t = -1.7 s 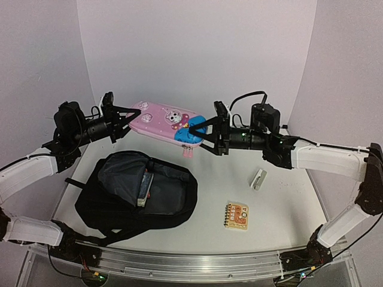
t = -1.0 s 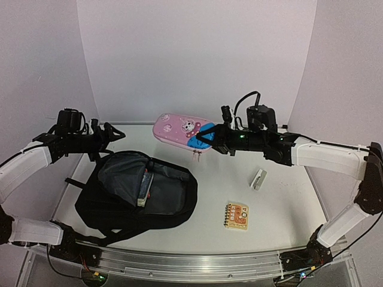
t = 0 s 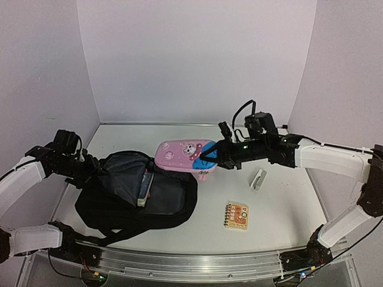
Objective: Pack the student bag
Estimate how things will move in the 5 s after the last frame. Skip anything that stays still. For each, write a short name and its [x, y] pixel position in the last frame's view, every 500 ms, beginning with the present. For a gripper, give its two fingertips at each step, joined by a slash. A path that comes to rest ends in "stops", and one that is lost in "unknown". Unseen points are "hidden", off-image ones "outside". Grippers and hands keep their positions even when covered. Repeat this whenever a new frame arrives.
pink and blue pencil case: [186, 156] [174, 177] [159, 188] [133, 184] [122, 190] [124, 194] [125, 199] [126, 204] [127, 208] hidden hidden
black backpack: [135, 194] [133, 190] [133, 188] [133, 187] [133, 187] [133, 188] [134, 190] [134, 193] [135, 196] [135, 199] [136, 203]
robot's left gripper: [101, 182]/[109, 173] [108, 154]/[109, 154] [116, 147]/[116, 147] [120, 142]/[120, 142] [121, 139]/[121, 139] [120, 140]/[120, 140] [130, 151]/[130, 151] [135, 160]/[135, 159] [133, 182]/[137, 176] [131, 161]/[140, 153] [110, 172]/[130, 163]
robot's right gripper: [202, 158]/[206, 161] [190, 183]/[194, 186] [174, 187]/[178, 190] [143, 183]/[147, 185] [129, 195]/[133, 196] [142, 188]/[159, 189] [177, 153]/[192, 156] [173, 168]/[183, 169] [168, 145]/[179, 148] [156, 169]/[168, 170] [157, 200]/[160, 199]

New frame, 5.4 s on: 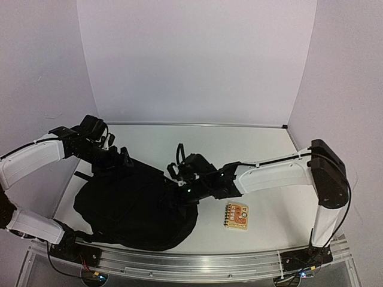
robot's left gripper: [112, 173]/[133, 165] [127, 167]/[150, 166] [129, 171]/[148, 171] [128, 174]/[147, 174] [128, 175]/[146, 175] [125, 174]/[142, 172] [117, 171]/[135, 167] [143, 158]/[160, 165] [170, 164]/[179, 176] [178, 175]/[180, 178] [176, 173]/[176, 173]
robot's right gripper: [160, 202]/[171, 201] [167, 183]/[175, 184] [169, 187]/[175, 188] [165, 185]/[170, 185] [175, 185]/[175, 185] [186, 189]/[186, 189] [188, 196]/[189, 196] [192, 192]/[192, 192] [193, 190]/[193, 191] stops

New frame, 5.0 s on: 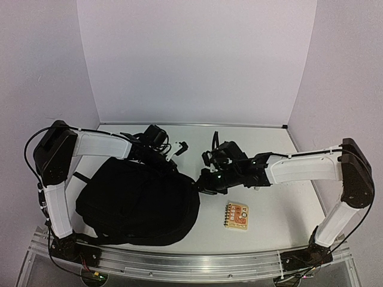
black backpack: [137, 201] [136, 199] [136, 195] [136, 195] [136, 195] [136, 195] [137, 196] [139, 196] [140, 194] stops
robot's left gripper: [176, 172]/[176, 173] [168, 160]/[168, 160] [148, 153]/[155, 154] [155, 141]/[167, 149] [158, 150]/[168, 159] [171, 151]/[178, 162] [175, 162]/[175, 162] [180, 165]/[180, 165] [174, 161]/[174, 162] [168, 156]/[174, 158] [168, 146]/[183, 144]
robot's right gripper: [194, 188]/[194, 188] [194, 187]/[195, 188] [194, 191]/[195, 191] [193, 166]/[201, 168] [185, 165]/[190, 165] [187, 165]/[188, 165] [189, 167]/[190, 167] [198, 176]/[199, 176] [187, 200]/[187, 200] [185, 194]/[186, 194] [184, 196]/[184, 197]

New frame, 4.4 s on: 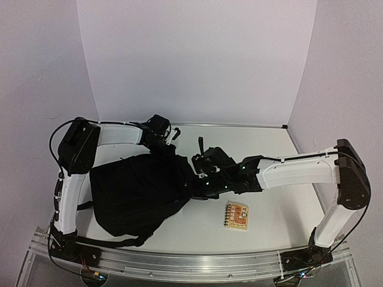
black backpack: [140, 193] [140, 193] [140, 193] [141, 193] [143, 191] [145, 188] [148, 185] [149, 185] [152, 185] [174, 187] [174, 187]
robot's left gripper: [171, 157]/[174, 158] [163, 144]/[178, 142] [182, 168]/[197, 163] [192, 174]/[195, 173] [196, 158]/[197, 158] [197, 152]/[197, 152] [169, 132]/[185, 125] [113, 161]/[130, 152] [118, 178]/[132, 168] [138, 187]/[151, 178] [125, 170]/[140, 157]
robot's right gripper: [185, 193]/[186, 193] [184, 196]/[184, 197] [186, 200]/[187, 200] [187, 200]/[187, 200] [186, 199]/[187, 199] [176, 202]/[177, 202] [177, 189]/[194, 193] [182, 190]/[195, 193] [189, 187]/[195, 189] [207, 161]/[216, 165] [201, 140]/[213, 143]

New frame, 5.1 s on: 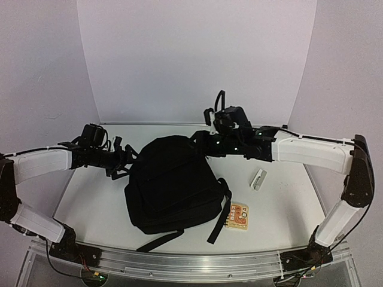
robot's left gripper: [131, 172]/[143, 160] [140, 179]/[146, 172] [145, 177]/[146, 176] [144, 173]/[144, 172] [144, 172]/[144, 172] [141, 172]/[141, 171] [138, 173]/[138, 172] [129, 172]/[141, 165] [147, 167]/[164, 172] [155, 173]/[156, 174] [163, 187]/[165, 187]
robot's right gripper: [188, 144]/[199, 146] [149, 184]/[159, 183] [144, 186]/[154, 187] [137, 182]/[148, 185] [137, 182]/[142, 183] [152, 180]/[152, 180] [205, 160]/[206, 161] [212, 158]/[230, 164] [217, 192]/[233, 198] [209, 196]/[213, 197] [213, 158]/[221, 159]

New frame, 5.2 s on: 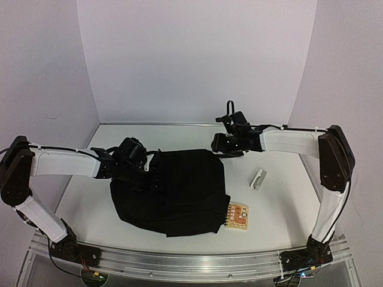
white stapler: [259, 179] [259, 179] [259, 179] [258, 176] [233, 153] [203, 139] [190, 142] [173, 143] [142, 150] [134, 159] [132, 161]
robot's left gripper: [162, 189]/[165, 189] [155, 184]/[172, 178] [145, 181]/[164, 174] [143, 179]/[162, 171] [163, 151]/[176, 143] [187, 136]/[191, 130] [194, 138]/[194, 136] [179, 139]/[181, 136] [138, 158]/[143, 153] [131, 160]/[136, 155] [131, 163]/[135, 158]
robot's right gripper: [213, 146]/[227, 149] [243, 172]/[264, 177] [253, 178]/[269, 183] [255, 180]/[261, 182] [241, 132]/[245, 135] [200, 146]/[201, 146] [192, 145]/[193, 146] [190, 144]/[200, 148] [183, 177]/[199, 177] [163, 183]/[183, 179] [182, 180]/[183, 180]

